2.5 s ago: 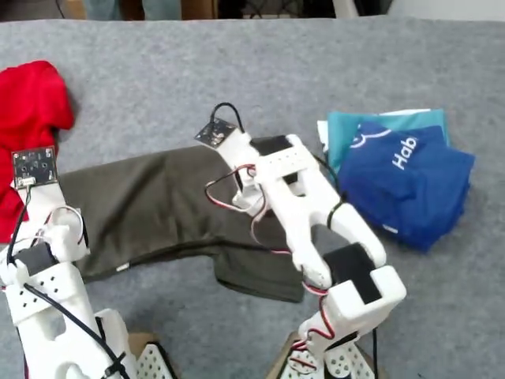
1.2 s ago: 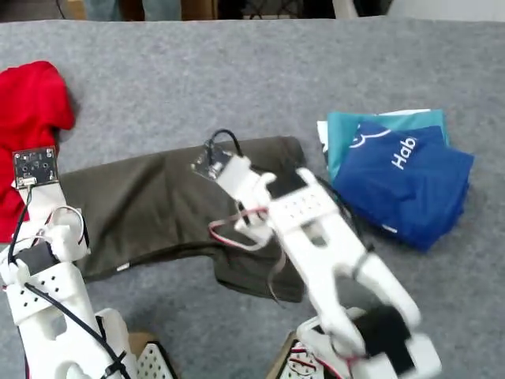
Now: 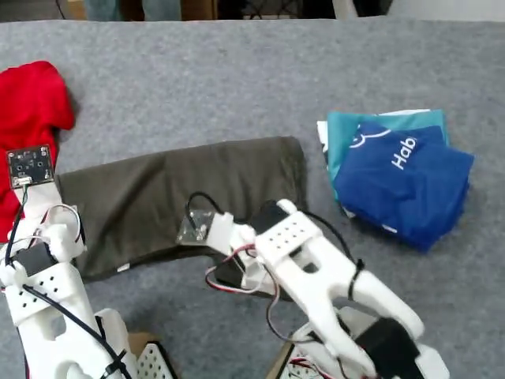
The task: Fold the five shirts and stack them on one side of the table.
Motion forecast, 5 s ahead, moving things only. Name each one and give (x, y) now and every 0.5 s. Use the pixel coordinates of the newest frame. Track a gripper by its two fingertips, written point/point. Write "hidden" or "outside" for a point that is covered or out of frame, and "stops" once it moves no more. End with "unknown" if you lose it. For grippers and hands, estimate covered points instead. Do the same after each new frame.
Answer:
left gripper: (73, 232)/(81, 231) (73, 232)/(81, 231) (73, 232)/(81, 231) (73, 232)/(81, 231) (73, 232)/(81, 231) (73, 232)/(81, 231) (73, 232)/(81, 231) (73, 232)/(81, 231) (71, 228)/(79, 227) (68, 203)/(76, 202) (60, 187)/(68, 185)
right gripper: (246, 272)/(249, 265) (246, 266)/(249, 258) (245, 259)/(249, 252) (242, 247)/(247, 241) (236, 231)/(241, 226) (233, 253)/(238, 247) (235, 242)/(240, 235) (230, 255)/(234, 247) (230, 263)/(234, 256) (242, 215)/(247, 209) (261, 174)/(267, 169)

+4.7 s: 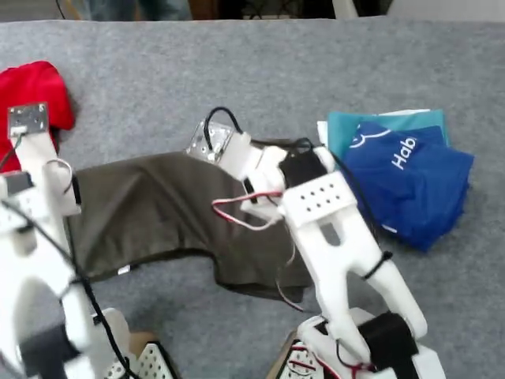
left gripper: (68, 188)/(76, 186) (55, 186)/(62, 184) (45, 181)/(52, 179) (26, 168)/(32, 166) (18, 169)/(24, 167) outside outside outside (58, 234)/(66, 232) (63, 246)/(70, 243) (55, 231)/(63, 229)
right gripper: (247, 189)/(253, 183) (270, 163)/(276, 159) (285, 160)/(291, 155) (285, 150)/(291, 145) (282, 145)/(288, 141) (282, 146)/(288, 141) (282, 146)/(288, 141) (282, 149)/(288, 144) stops

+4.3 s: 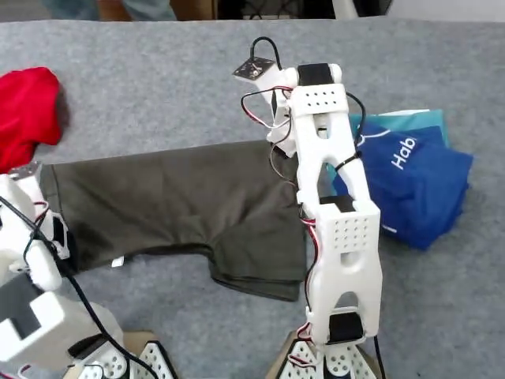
left gripper: (65, 252)/(73, 249) (58, 237)/(66, 234) (51, 222)/(58, 220) (43, 207)/(50, 205) (55, 179)/(62, 177) (45, 171)/(52, 169) (38, 161)/(46, 159) (45, 173)/(53, 171) (52, 185)/(60, 184) (51, 189)/(59, 188) (64, 200)/(72, 198)
right gripper: (282, 154)/(288, 149) (281, 153)/(288, 149) (281, 153)/(287, 148) (281, 152)/(287, 148) (281, 147)/(288, 142) (286, 150)/(293, 145) (277, 148)/(283, 143) (277, 164)/(283, 159) (276, 181)/(283, 175) (257, 242)/(262, 235) (243, 279)/(245, 260)

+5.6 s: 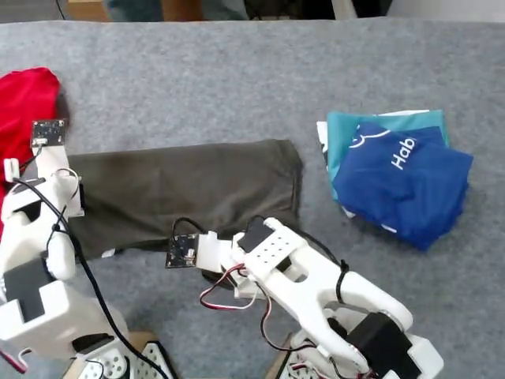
dark olive T-shirt: (180, 207) (177, 205) (171, 199) (165, 195) (163, 194) (163, 194) (162, 194) (160, 194) (159, 193) (164, 191) (177, 190)
left gripper: (74, 204)/(82, 202) (73, 204)/(81, 202) (73, 204)/(81, 202) (73, 204)/(81, 202) (73, 204)/(81, 202) (54, 199)/(66, 196) (36, 197)/(54, 187) (34, 192)/(51, 182) (43, 181)/(47, 178) (58, 166)/(62, 163) (110, 153)/(115, 152)
right gripper: (239, 283)/(241, 266) (238, 256)/(240, 250) (239, 209)/(241, 204) (231, 179)/(234, 174) (224, 157)/(230, 145) (231, 157)/(238, 143) (239, 167)/(246, 156) (242, 172)/(249, 161) (242, 172)/(249, 161) (246, 112)/(255, 103) (289, 84)/(298, 74)

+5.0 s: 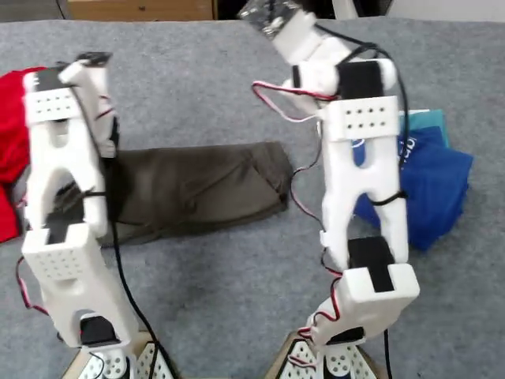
dark olive T-shirt: (177, 190) (200, 189) (219, 187) (221, 186) stops
left gripper: (110, 153)/(115, 152) (199, 159)/(204, 159) (252, 163)/(257, 164) (262, 162)/(267, 163) (269, 164)/(274, 164) (274, 164)/(283, 165) (242, 140)/(257, 140) (148, 105)/(159, 104) (122, 137)/(132, 136) (96, 169)/(105, 167) (96, 169)/(105, 167)
right gripper: (289, 84)/(298, 74) (368, 77)/(377, 69) (398, 79)/(407, 71) (397, 80)/(406, 72) (397, 80)/(406, 72) (397, 81)/(406, 73) (376, 85)/(386, 78) (285, 111)/(294, 103) (244, 139)/(252, 132) (204, 167)/(210, 161) (235, 176)/(241, 171)

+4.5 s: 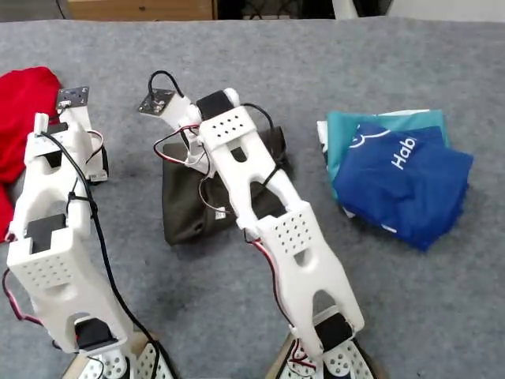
right gripper: (204, 167)/(210, 161) (235, 176)/(241, 171) (266, 186)/(272, 181) (240, 179)/(246, 174) (213, 172)/(219, 167) (239, 175)/(245, 170) (263, 159)/(269, 155) (206, 168)/(212, 163) (254, 187)/(260, 182) (300, 207)/(306, 202) (239, 176)/(245, 171)

